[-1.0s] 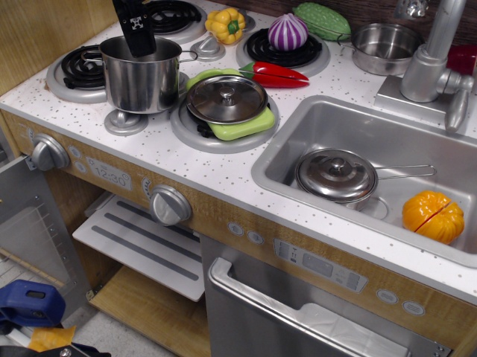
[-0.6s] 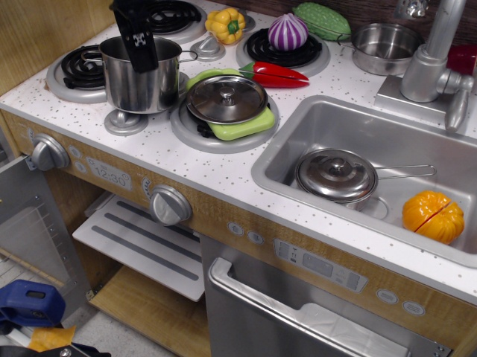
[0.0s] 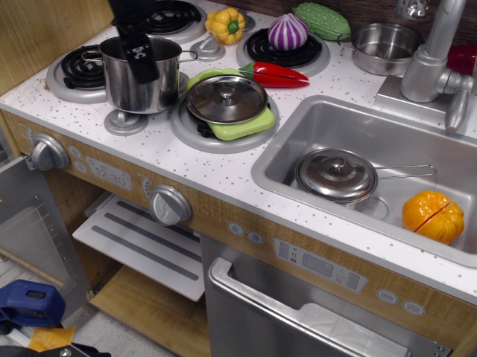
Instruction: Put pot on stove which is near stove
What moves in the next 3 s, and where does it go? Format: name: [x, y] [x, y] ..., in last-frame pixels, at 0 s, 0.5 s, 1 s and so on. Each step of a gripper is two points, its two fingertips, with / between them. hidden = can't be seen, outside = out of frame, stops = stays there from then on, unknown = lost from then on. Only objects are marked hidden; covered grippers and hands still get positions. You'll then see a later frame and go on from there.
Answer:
tall steel pot with two handles: [141, 74] [141, 74] [139, 72] [135, 60] [130, 36] [112, 24] [98, 27]
black robot gripper: [148, 80]/[144, 36] [147, 83]/[144, 57] [153, 83]/[151, 77] [146, 72]/[144, 68] [138, 54]/[136, 50] [116, 42]/[115, 38] [98, 46]/[97, 41]

